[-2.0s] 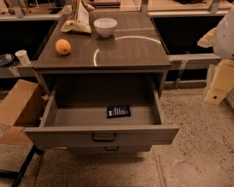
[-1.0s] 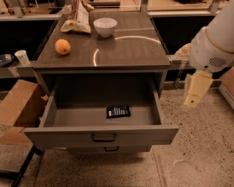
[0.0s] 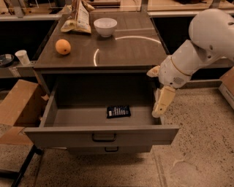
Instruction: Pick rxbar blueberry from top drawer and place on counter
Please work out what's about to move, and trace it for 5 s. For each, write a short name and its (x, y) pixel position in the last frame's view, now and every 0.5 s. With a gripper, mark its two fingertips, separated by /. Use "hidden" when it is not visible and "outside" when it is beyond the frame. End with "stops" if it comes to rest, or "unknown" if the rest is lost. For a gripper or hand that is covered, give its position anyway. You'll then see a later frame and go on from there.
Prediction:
robot gripper with yellow fingers: (147, 74)/(155, 116) (146, 87)/(152, 125) (146, 95)/(151, 131) (145, 95)/(150, 132) (139, 90)/(146, 132) (134, 83)/(141, 126) (131, 71)/(132, 111) (132, 75)/(132, 110) (127, 77)/(126, 113) (121, 81)/(119, 116) (119, 85)/(116, 119)

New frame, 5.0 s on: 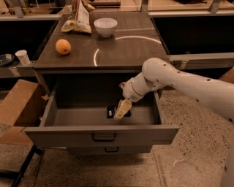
dark blue rxbar blueberry: (118, 112) (118, 112) (118, 112) (118, 112) (118, 112) (118, 112) (121, 108) (127, 103) (127, 96) (129, 69) (129, 49)
robot gripper with yellow fingers: (119, 85)/(116, 119) (122, 91)/(119, 123) (123, 95)/(121, 124) (123, 99)/(120, 124) (122, 103)/(120, 123) (122, 106)/(122, 117) (126, 102)/(126, 114) (132, 97)/(132, 111) (133, 90)/(132, 104) (135, 63)/(134, 77) (135, 43)/(133, 58)

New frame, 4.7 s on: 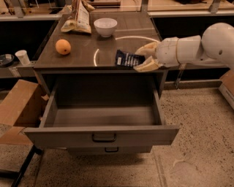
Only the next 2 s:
dark blue rxbar blueberry: (130, 60) (128, 44) (123, 38) (119, 37) (117, 37)
robot gripper with yellow fingers: (136, 53)/(135, 68) (134, 38)/(132, 53) (130, 33)/(127, 46) (126, 33)/(122, 45) (124, 33)/(121, 43)

